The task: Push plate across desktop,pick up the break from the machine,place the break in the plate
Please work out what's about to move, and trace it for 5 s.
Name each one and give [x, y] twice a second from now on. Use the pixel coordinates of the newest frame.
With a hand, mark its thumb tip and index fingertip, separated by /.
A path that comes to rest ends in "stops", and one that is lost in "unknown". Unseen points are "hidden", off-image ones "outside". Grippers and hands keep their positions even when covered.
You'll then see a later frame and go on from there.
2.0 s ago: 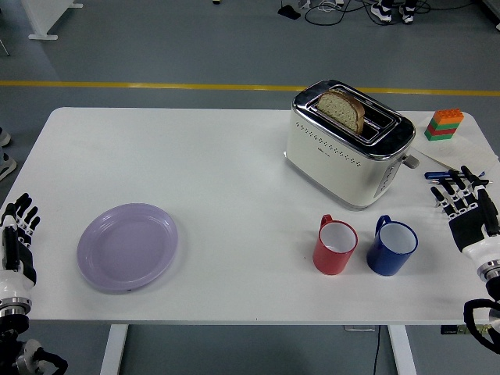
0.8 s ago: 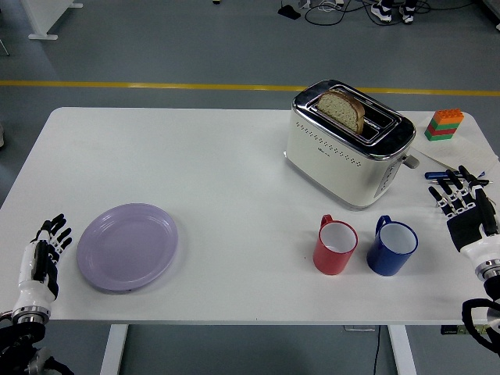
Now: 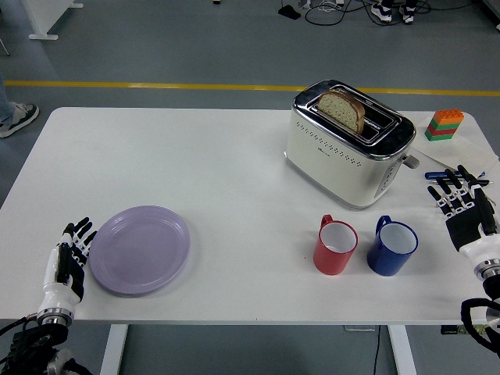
purple plate: [140, 250] [150, 252] [163, 254] [183, 257] [195, 257] [212, 257] [229, 256] [239, 255] [247, 256] stops
left robot hand: [70, 224]/[87, 218] [72, 229]/[91, 221] [84, 227]/[105, 220] [104, 224]/[126, 217] [119, 218]/[141, 210] [138, 211]/[160, 205] [154, 203]/[175, 198] [164, 200]/[186, 195] [173, 198]/[194, 193] [175, 195]/[197, 191] [168, 188]/[191, 182]
right robot hand: [471, 177]/[459, 166] [470, 177]/[458, 166] [467, 179]/[455, 167] [464, 182]/[452, 170] [464, 179]/[452, 166] [463, 178]/[450, 165] [461, 177]/[447, 164] [458, 178]/[445, 164] [455, 180]/[442, 166] [453, 182]/[440, 168] [461, 167]/[447, 152]

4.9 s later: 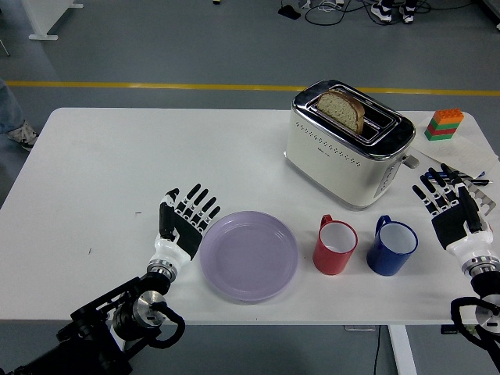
slice of bread: [340, 120] [340, 120] [340, 120] [340, 120] [340, 120] [340, 120] [340, 120] [340, 120] [342, 119] [342, 110] [343, 78]
left robot hand: [177, 190]/[199, 184] [132, 180]/[157, 172] [99, 184]/[124, 174] [88, 192]/[113, 181] [87, 193]/[112, 182] [87, 190]/[112, 179] [89, 189]/[115, 178] [91, 188]/[117, 179] [91, 187]/[118, 180] [89, 187]/[118, 180] [86, 190]/[116, 182]
right robot hand: [455, 178]/[442, 164] [482, 122]/[467, 104] [463, 67]/[460, 42] [397, 71]/[408, 31] [337, 83]/[348, 42] [323, 99]/[334, 65] [317, 109]/[326, 78] [329, 110]/[338, 83] [340, 109]/[348, 85] [342, 97]/[349, 77] [343, 58]/[350, 38]

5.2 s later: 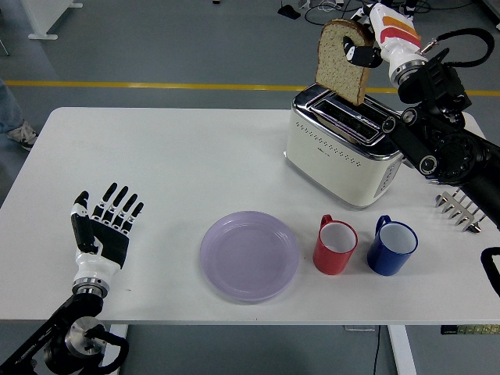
slice of bread: [344, 61] [334, 52] [285, 141] [264, 201] [248, 232] [246, 244] [240, 243] [242, 243] [251, 240] stops
left robot hand: [85, 191]/[115, 184] [82, 193]/[110, 183] [75, 196]/[100, 184] [67, 196]/[90, 184] [65, 195]/[89, 183] [67, 197]/[92, 184] [55, 199]/[79, 185] [34, 196]/[59, 181] [29, 195]/[53, 180] stops
right robot hand: [345, 38]/[352, 18] [344, 26]/[354, 7] [297, 116]/[307, 101] [275, 176]/[285, 162] [257, 207]/[267, 193] [252, 219]/[260, 205] [247, 219]/[254, 204] [249, 220]/[255, 204] [254, 217]/[261, 202] [256, 213]/[258, 198] [261, 187]/[261, 172]

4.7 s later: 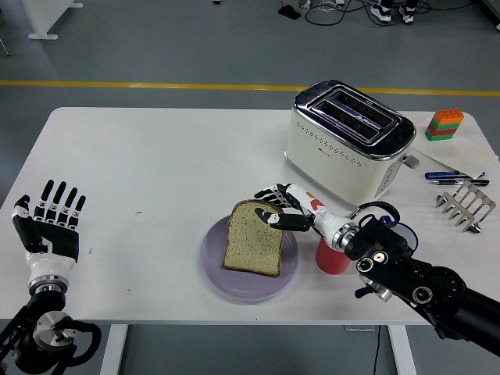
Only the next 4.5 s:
left robot hand: [27, 195]/[52, 180] [27, 195]/[52, 180] [25, 193]/[51, 178] [5, 180]/[33, 163] [0, 166]/[23, 149] [3, 163]/[32, 149] [3, 162]/[33, 148] [12, 167]/[42, 153] [7, 169]/[37, 155] [8, 167]/[38, 153]
right robot hand: [255, 210]/[255, 196] [265, 171]/[264, 156] [319, 115]/[309, 88] [418, 109]/[410, 85] [479, 151]/[469, 127] [498, 169]/[486, 144] [498, 172]/[493, 147] [498, 180]/[495, 155] [498, 184]/[498, 155] [498, 177]/[498, 148]

